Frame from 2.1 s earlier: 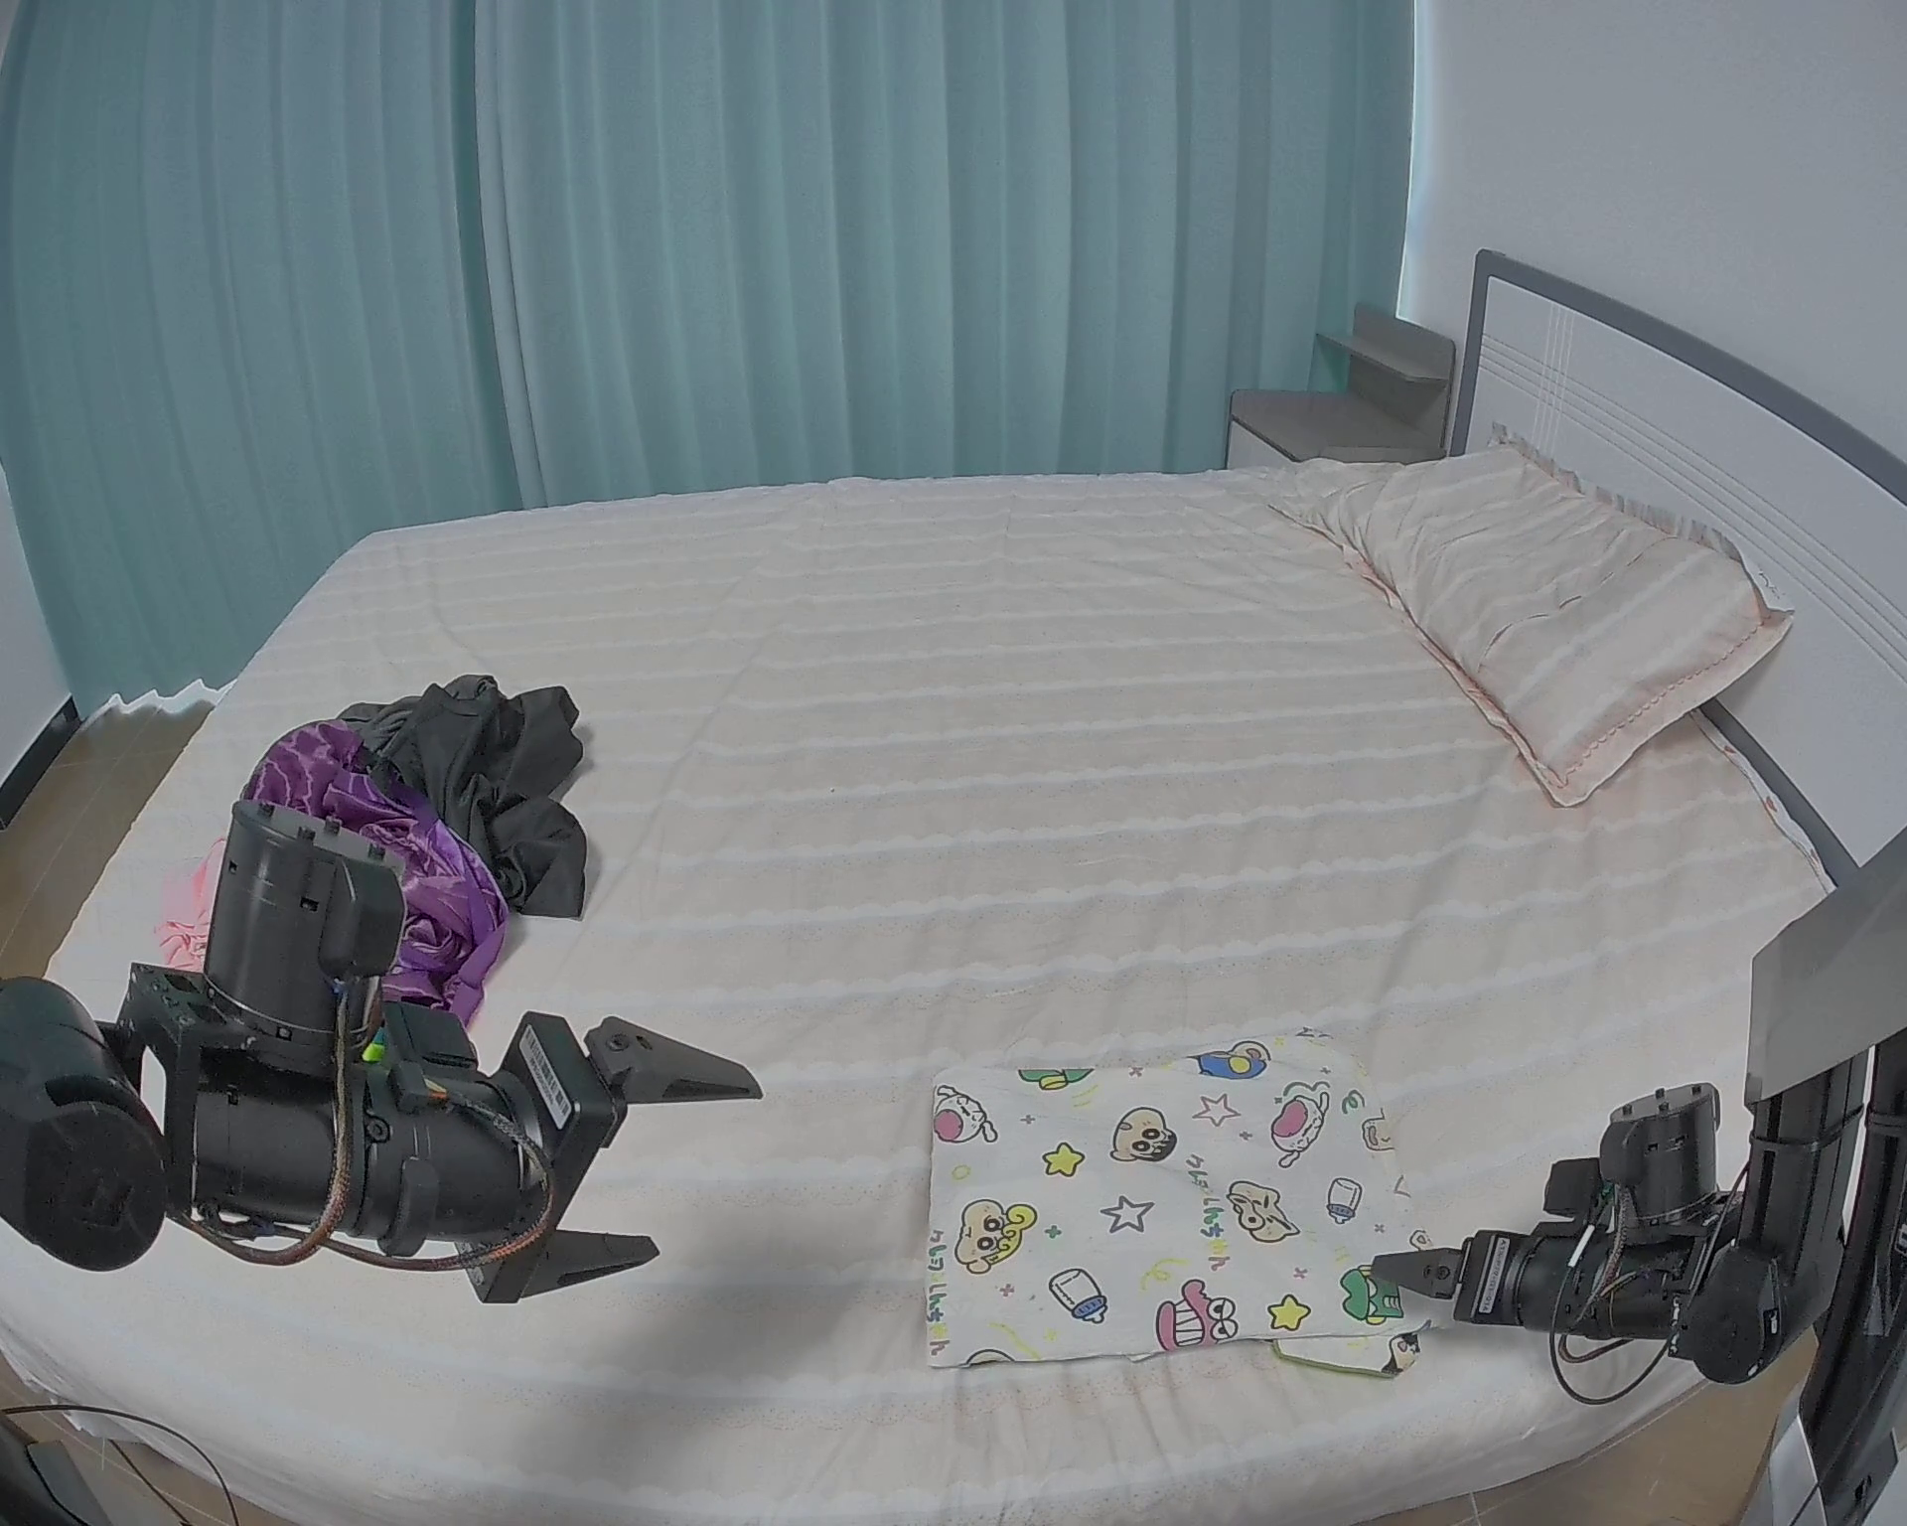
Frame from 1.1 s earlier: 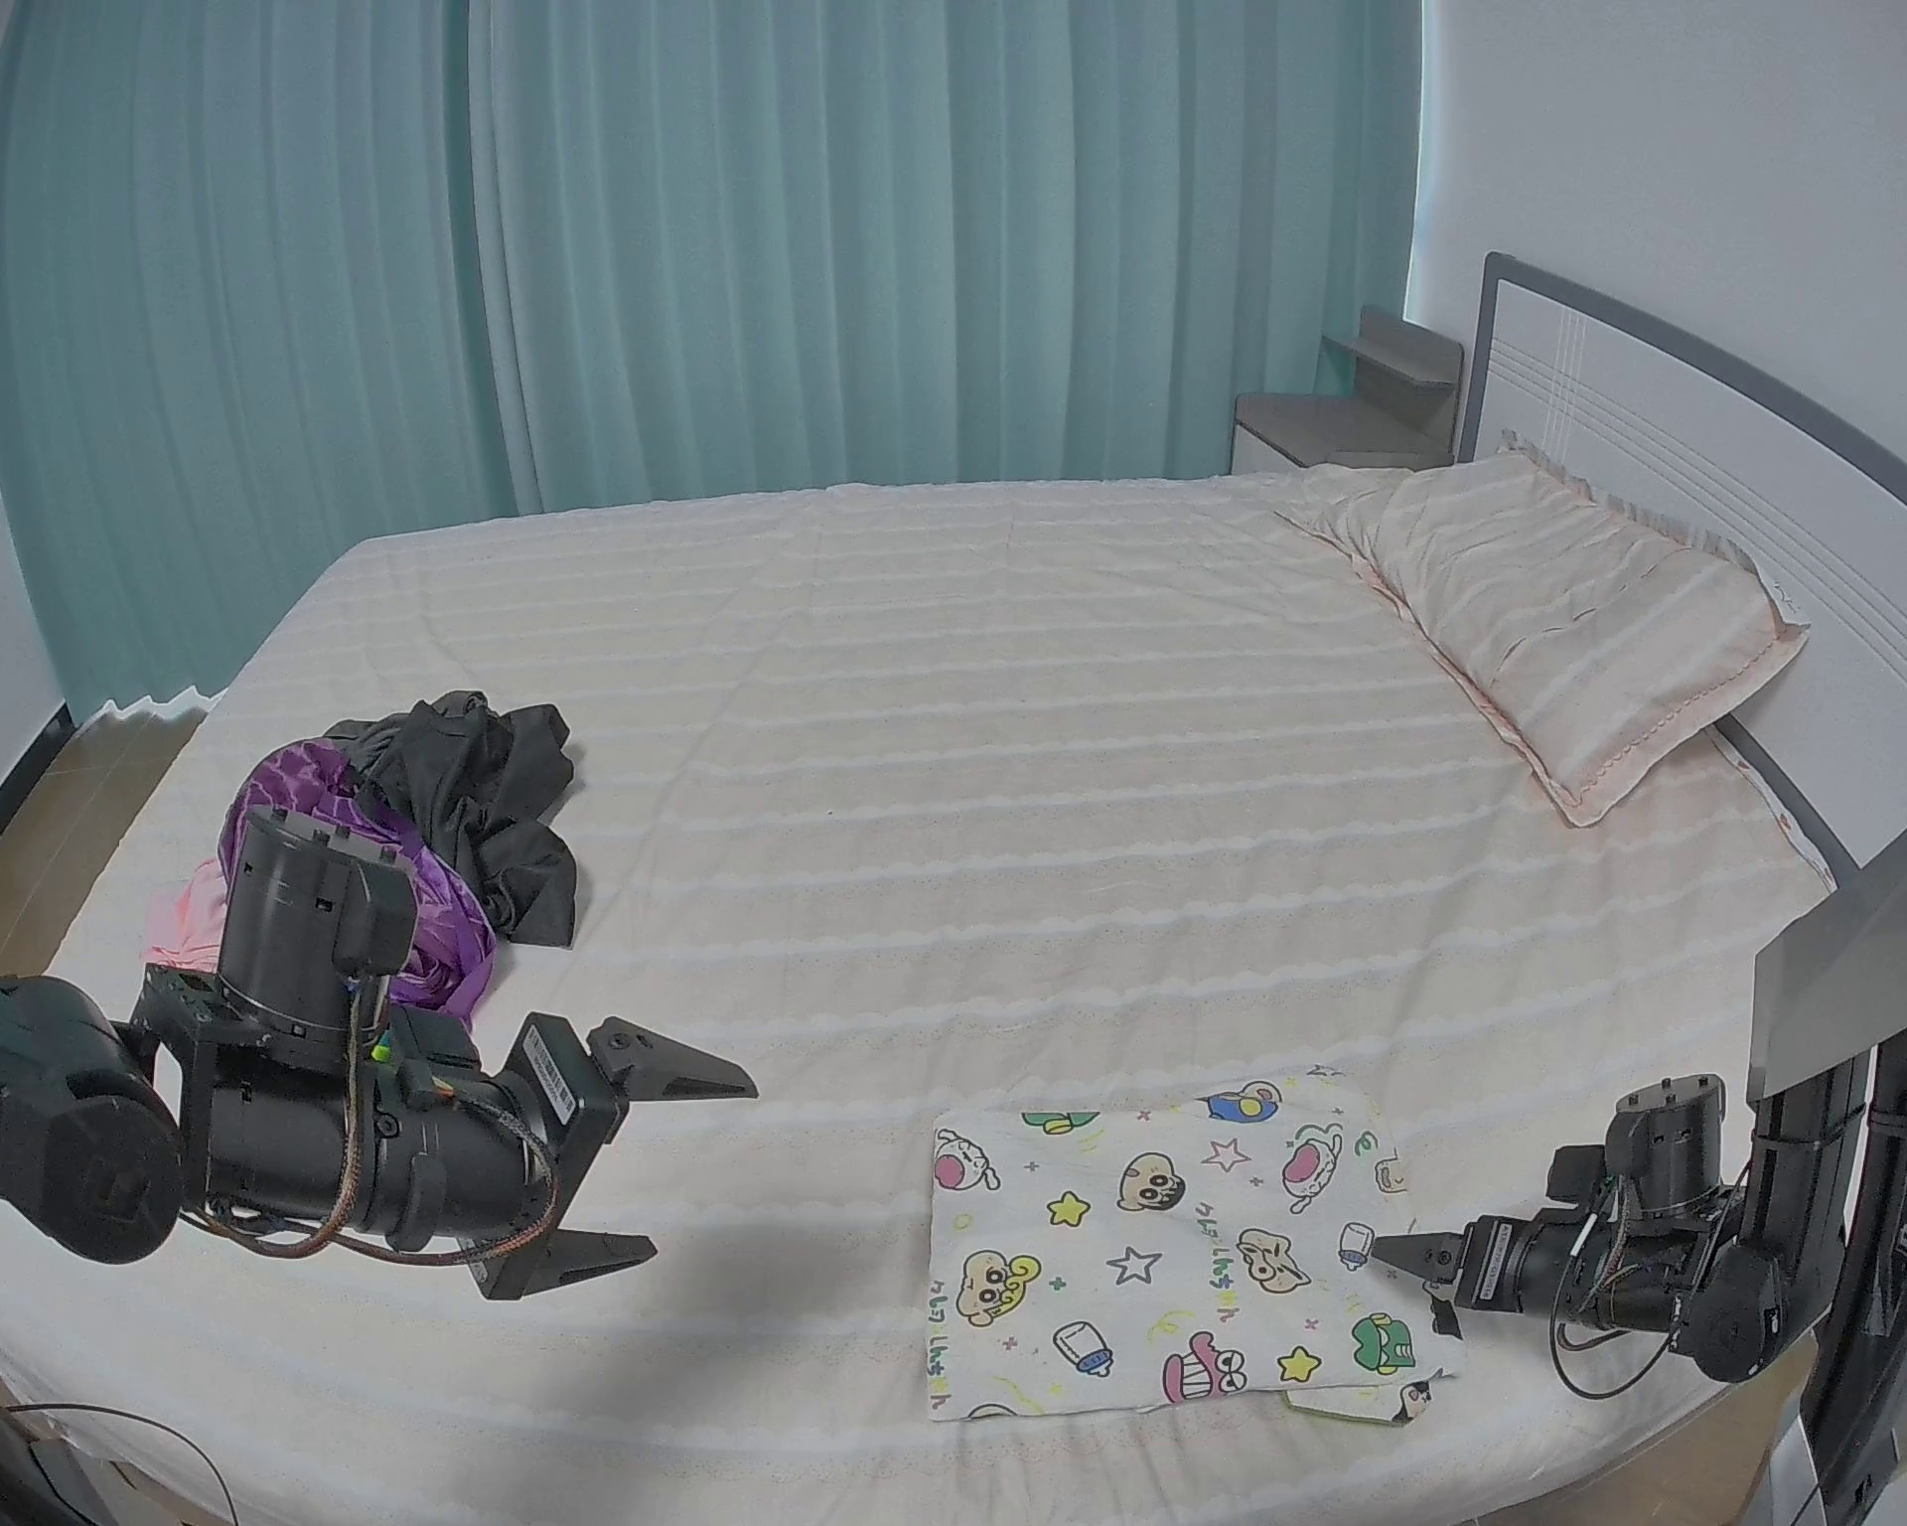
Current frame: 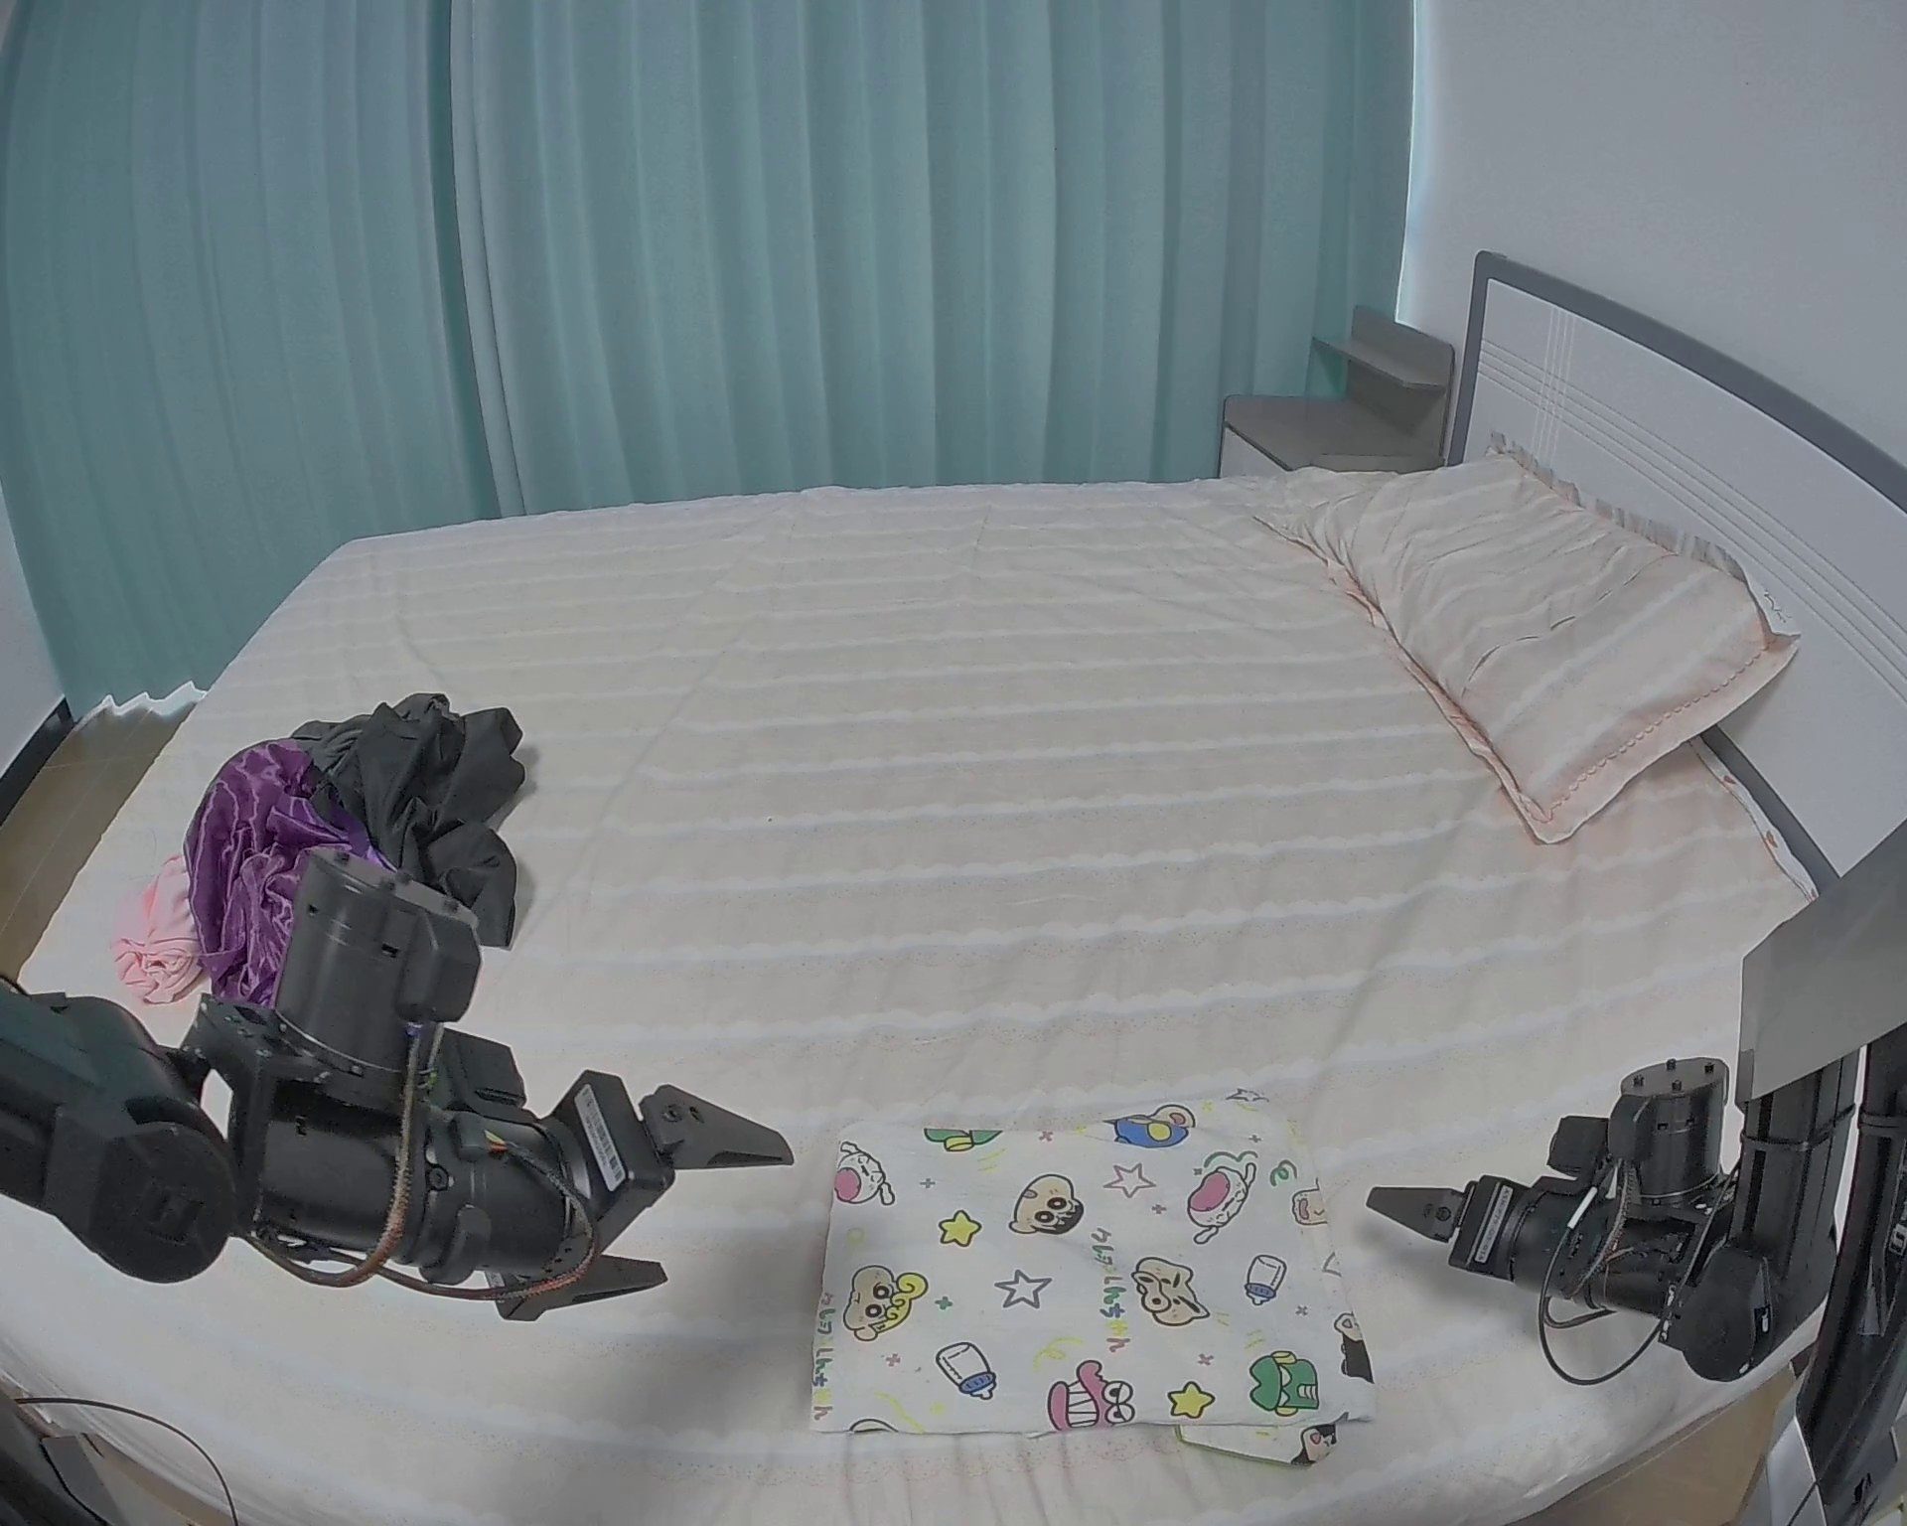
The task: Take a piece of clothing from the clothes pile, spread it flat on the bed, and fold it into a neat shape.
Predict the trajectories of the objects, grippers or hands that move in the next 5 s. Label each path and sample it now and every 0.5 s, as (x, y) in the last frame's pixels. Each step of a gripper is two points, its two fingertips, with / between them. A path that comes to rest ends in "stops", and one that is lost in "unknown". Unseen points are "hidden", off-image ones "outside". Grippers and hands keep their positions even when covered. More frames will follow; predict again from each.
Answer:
white cartoon-print garment: (1085, 1273) (1085, 1273) (1085, 1273) (1083, 1273) (1078, 1271) (1073, 1264) (1076, 1267) (1074, 1265) (1071, 1263) (1061, 1257) (1052, 1252)
robot's left gripper: (660, 1268)/(780, 1154) (764, 1228)/(884, 1145) (780, 1295)/(915, 1258) (830, 1295)/(941, 1274) (878, 1294)/(885, 1292) (871, 1279)/(879, 1276) (856, 1284)/(864, 1281) (854, 1292)/(861, 1290) (857, 1297)/(864, 1294) (831, 1268)/(838, 1265) (823, 1265)/(830, 1262)
robot's right gripper: (1376, 1196)/(1465, 1225) (1301, 1201)/(1391, 1222) (1238, 1239)/(1329, 1252) (1211, 1257)/(1270, 1261) (1239, 1259)/(1244, 1260) (1234, 1245)/(1239, 1245) (1229, 1243)/(1234, 1243) (1222, 1244)/(1227, 1245) (1222, 1243)/(1227, 1243) (1212, 1231)/(1217, 1231) (1205, 1227)/(1210, 1227)

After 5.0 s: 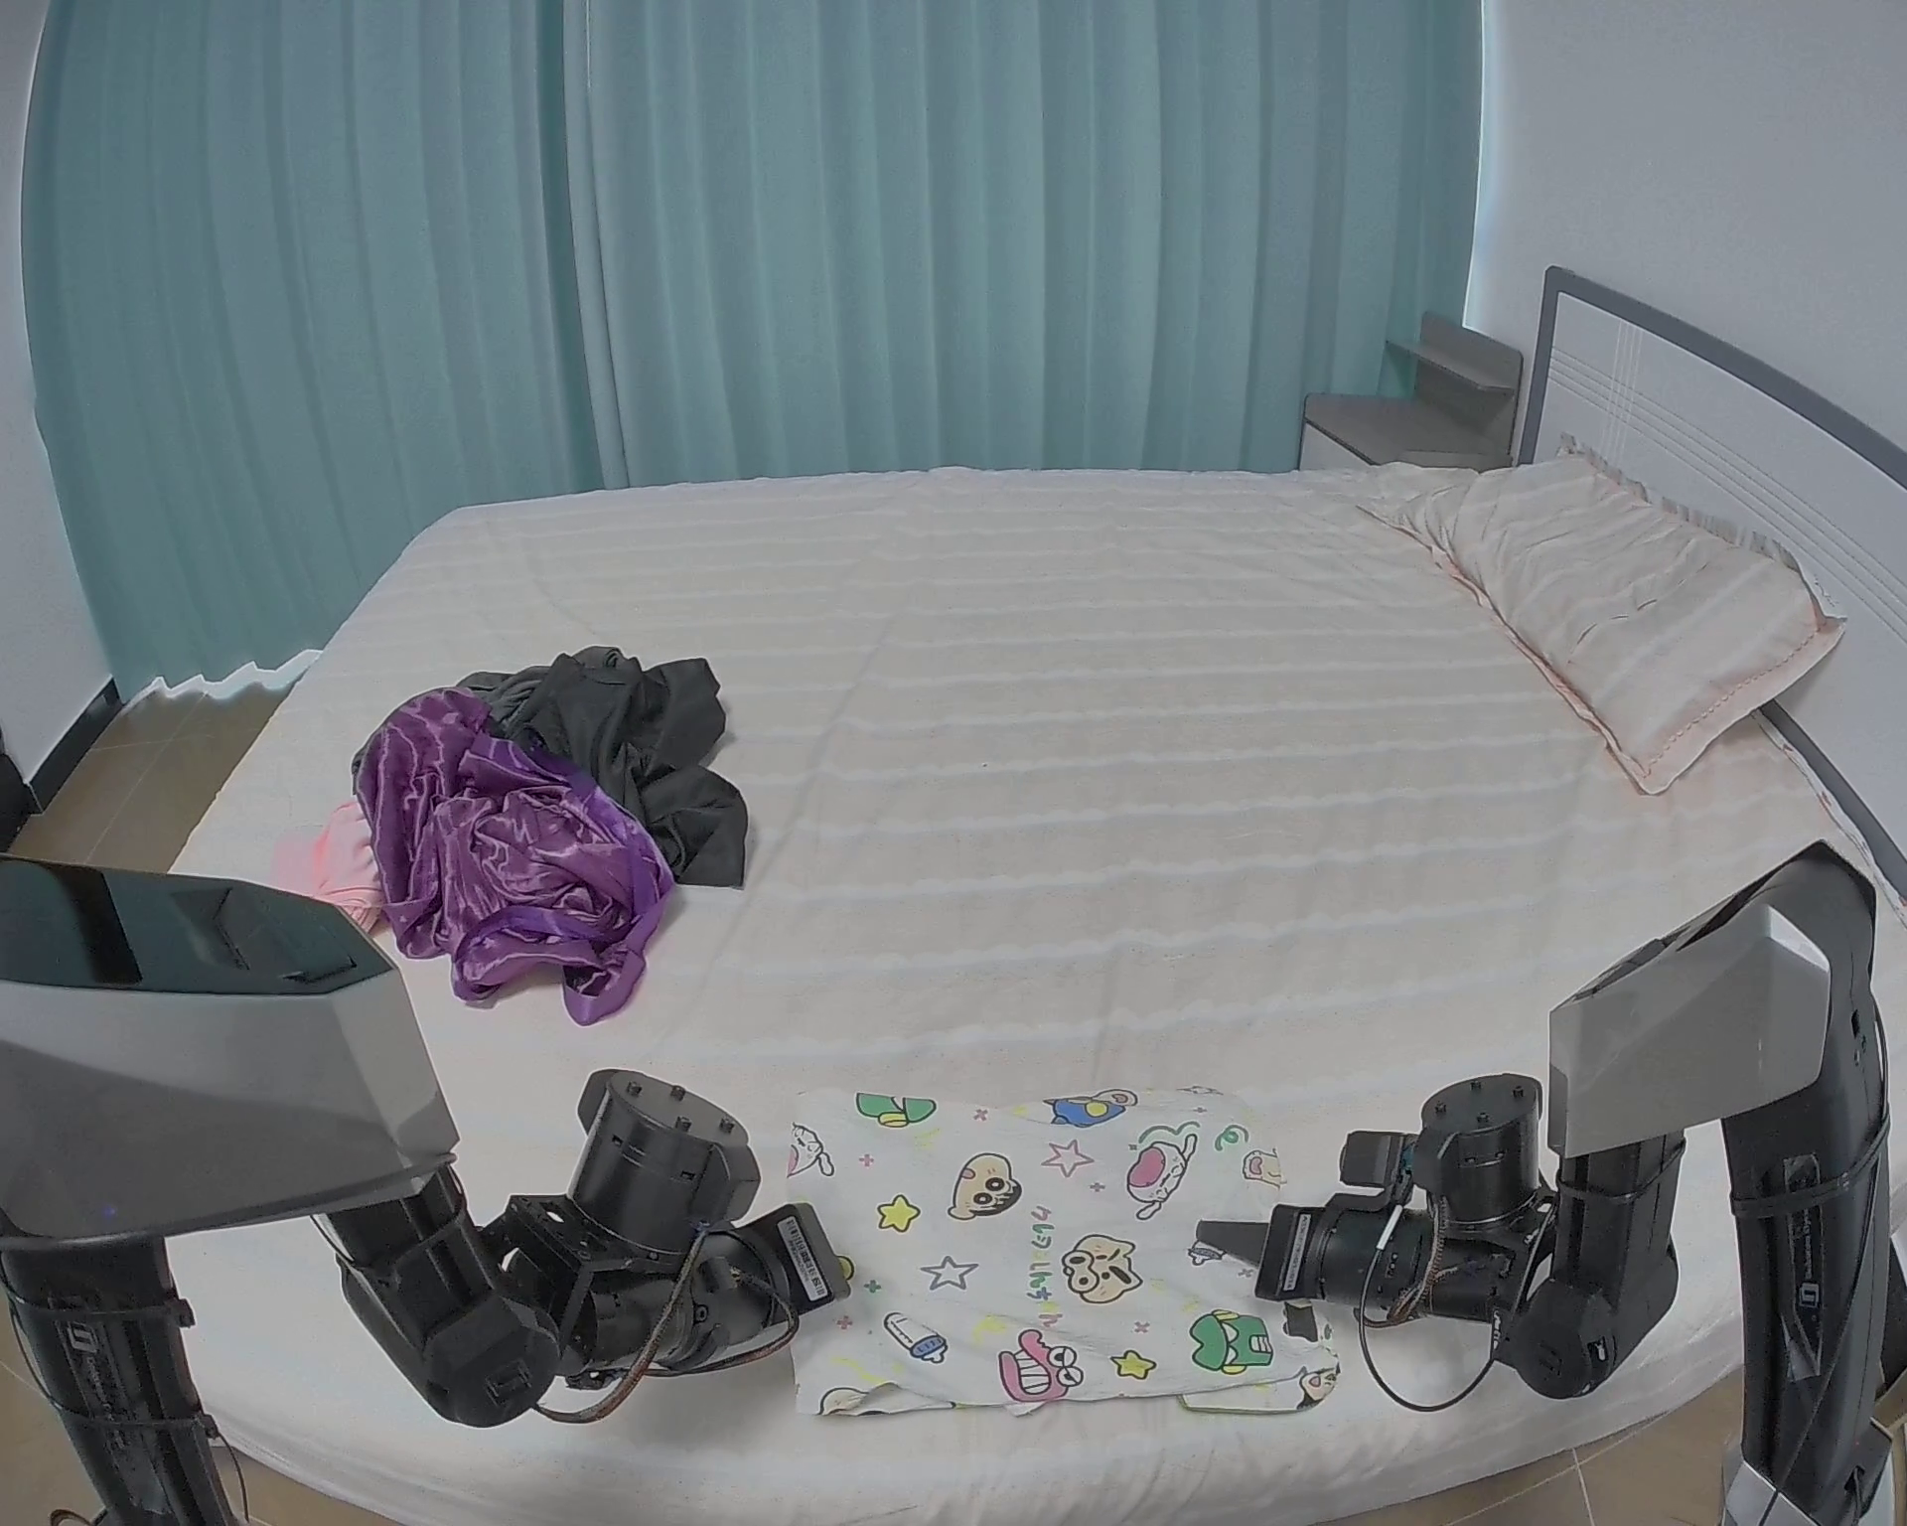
robot's left gripper: (823, 1265)/(830, 1262) (821, 1270)/(828, 1267) (822, 1280)/(829, 1277) (751, 1323)/(876, 1260) (711, 1305)/(817, 1221) stops
robot's right gripper: (1205, 1227)/(1210, 1227) (1204, 1227)/(1209, 1227) (1209, 1231)/(1218, 1232) (1234, 1257)/(1327, 1266) (1252, 1322)/(1351, 1321) (1245, 1362)/(1346, 1351) (1294, 1392)/(1299, 1392) (1345, 1386)/(1355, 1384) (1287, 1249)/(1388, 1247) (1207, 1101)/(1304, 1131) (1242, 1119)/(1269, 1128)

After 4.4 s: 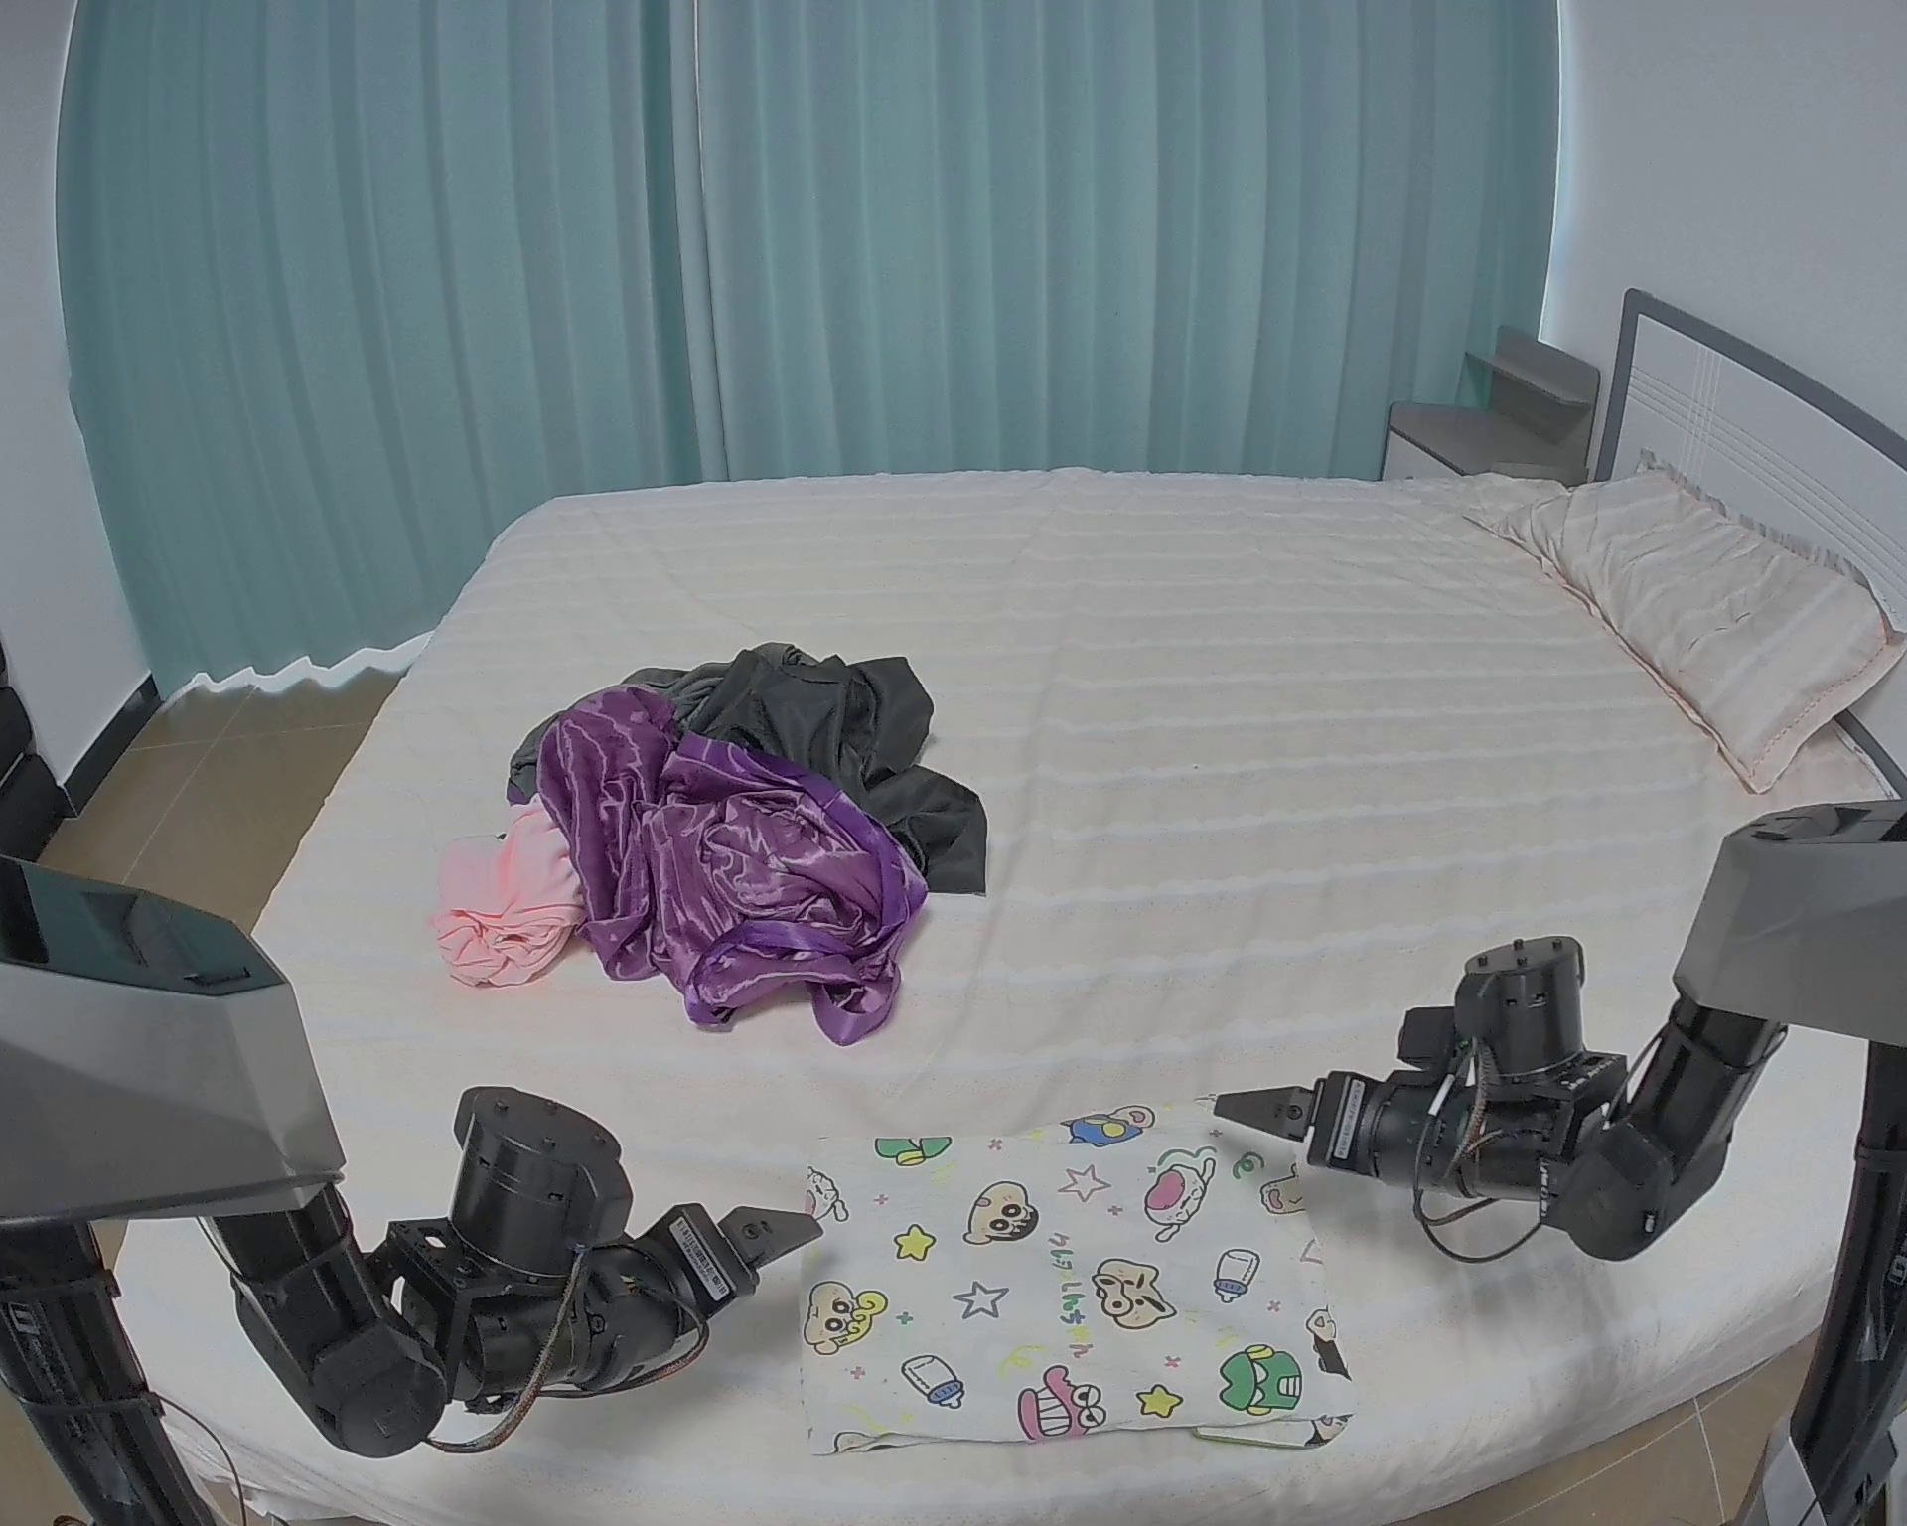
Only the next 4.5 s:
robot's left gripper: (706, 1312)/(812, 1228) (708, 1313)/(814, 1229) (707, 1312)/(814, 1229) (705, 1310)/(811, 1226) (588, 1147)/(689, 1052) (268, 1013)/(366, 920) (0, 1069)/(62, 1002) outside/(12, 1186) (57, 1255)/(182, 1307) (79, 1268)/(211, 1332)
robot's right gripper: (1220, 1103)/(1318, 1131) (1213, 1114)/(1282, 1136) (1277, 1108)/(1281, 1110) (1292, 1089)/(1313, 1100) (1380, 974)/(1467, 1030) (1657, 958)/(1730, 1006) (1785, 1164)/(1856, 1153) (1785, 1275)/(1893, 1204) (1775, 1305)/(1883, 1218) (1837, 1245)/outside

